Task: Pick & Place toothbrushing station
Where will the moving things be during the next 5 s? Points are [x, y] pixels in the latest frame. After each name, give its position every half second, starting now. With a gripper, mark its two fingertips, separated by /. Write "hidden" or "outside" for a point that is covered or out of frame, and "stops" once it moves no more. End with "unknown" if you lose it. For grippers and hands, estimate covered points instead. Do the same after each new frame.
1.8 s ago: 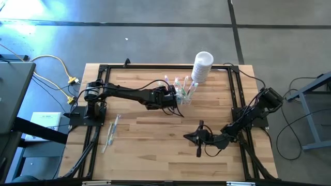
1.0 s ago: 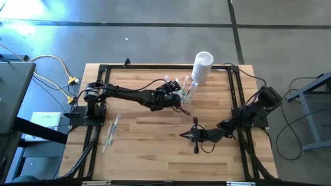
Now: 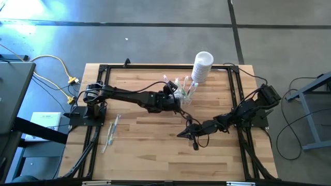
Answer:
robot's left gripper: [170, 86]/[167, 89] [170, 90]/[168, 95] [176, 87]/[174, 92] [164, 96]/[163, 101] [137, 125]/[137, 131] [111, 125]/[112, 130] [109, 131]/[112, 136] [108, 132]/[112, 136] [108, 129]/[112, 133] [106, 131]/[110, 135] [110, 133]/[110, 134]
robot's right gripper: [177, 136]/[177, 136] [177, 137]/[177, 137] [178, 137]/[178, 137] [178, 137]/[178, 137] [176, 134]/[176, 134] [176, 132]/[176, 132] [175, 129]/[175, 129] stops

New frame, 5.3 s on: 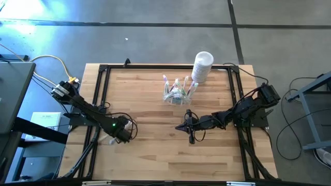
green wrapped toothbrush: [112, 133] [133, 133] [154, 132] [167, 133] [169, 133] [170, 132] [170, 132] [169, 131] [177, 120] [186, 103] [189, 95]
robot's left gripper: [115, 129]/[115, 129] [136, 120]/[136, 120] [160, 146]/[159, 147] [169, 143]/[168, 143] [171, 144]/[170, 144] [172, 142]/[171, 142] [173, 143]/[172, 143] [174, 142]/[172, 142] [165, 126]/[164, 127] [151, 125]/[150, 129] [147, 130]/[146, 134]
robot's right gripper: [176, 128]/[176, 128] [176, 129]/[176, 129] [177, 138]/[177, 138] [175, 133]/[174, 130] [173, 132]/[171, 126] [171, 132]/[169, 127] [170, 129]/[170, 129] [170, 128]/[170, 128] [176, 119]/[176, 119] [189, 102]/[189, 102] [192, 88]/[192, 88]

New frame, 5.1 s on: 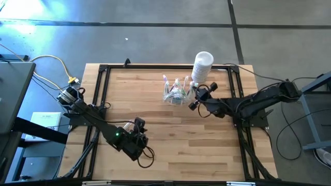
blue wrapped toothbrush: [121, 132] [121, 132] [121, 132] [121, 132] [121, 132] [121, 132] hidden hidden hidden [132, 129] [140, 115]
robot's left gripper: [147, 130]/[146, 134] [148, 131]/[147, 135] [148, 131]/[147, 136] [147, 131]/[146, 136] [141, 131]/[140, 135] [120, 131]/[121, 136] [117, 132]/[119, 137] [113, 131]/[115, 135] [112, 133]/[112, 134] [128, 123]/[128, 123] [148, 94]/[148, 94]
robot's right gripper: [193, 87]/[193, 87] [191, 87]/[191, 86] [191, 89]/[191, 89] [189, 93]/[189, 92] [188, 98]/[192, 94] [187, 107]/[191, 101] [187, 109]/[191, 104] [186, 113]/[189, 107] [186, 113]/[189, 107] [186, 114]/[188, 108] [185, 117]/[187, 111]

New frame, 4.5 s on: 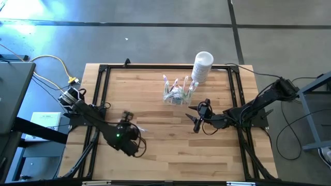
blue wrapped toothbrush: [132, 129] [140, 115] [149, 100] [158, 85] [159, 85] [160, 84] [163, 86] [166, 87] [166, 90] [167, 91] [168, 93]
pale wrapped toothbrush: [167, 91] [167, 91] [167, 91] [167, 91] [167, 91] [167, 91] [168, 91] [168, 92] [171, 94] [172, 95] [174, 96]
clear holder with toothbrushes: [177, 97] [177, 97] [177, 97] [177, 97] [177, 97] [177, 97] [178, 97] [179, 98] [181, 99] [182, 101] [183, 102]
robot's left gripper: [128, 123]/[128, 123] [148, 94]/[148, 94] [148, 77]/[148, 77] [156, 82]/[156, 82] [158, 82]/[158, 82] [156, 80]/[156, 80] [160, 83]/[160, 83] [164, 86]/[163, 86] [165, 88]/[164, 88] [167, 89]/[167, 89] [169, 91]/[168, 91]

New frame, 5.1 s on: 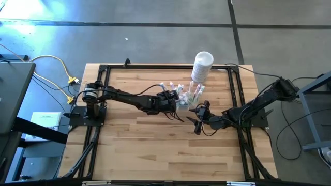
robot's left gripper: [169, 91]/[168, 91] [178, 91]/[174, 93] [179, 95]/[175, 97] [179, 90]/[177, 92] [154, 77]/[154, 81] [121, 82]/[121, 82] [117, 89]/[117, 89] [121, 97]/[121, 97] [126, 106]/[126, 106] [128, 111]/[128, 111] [128, 112]/[128, 112]
robot's right gripper: [187, 117]/[189, 110] [187, 116]/[189, 110] [187, 116]/[189, 110] [188, 118]/[190, 112] [200, 121]/[200, 116] [210, 117]/[210, 117] [214, 120]/[214, 120] [210, 117]/[210, 117] stops

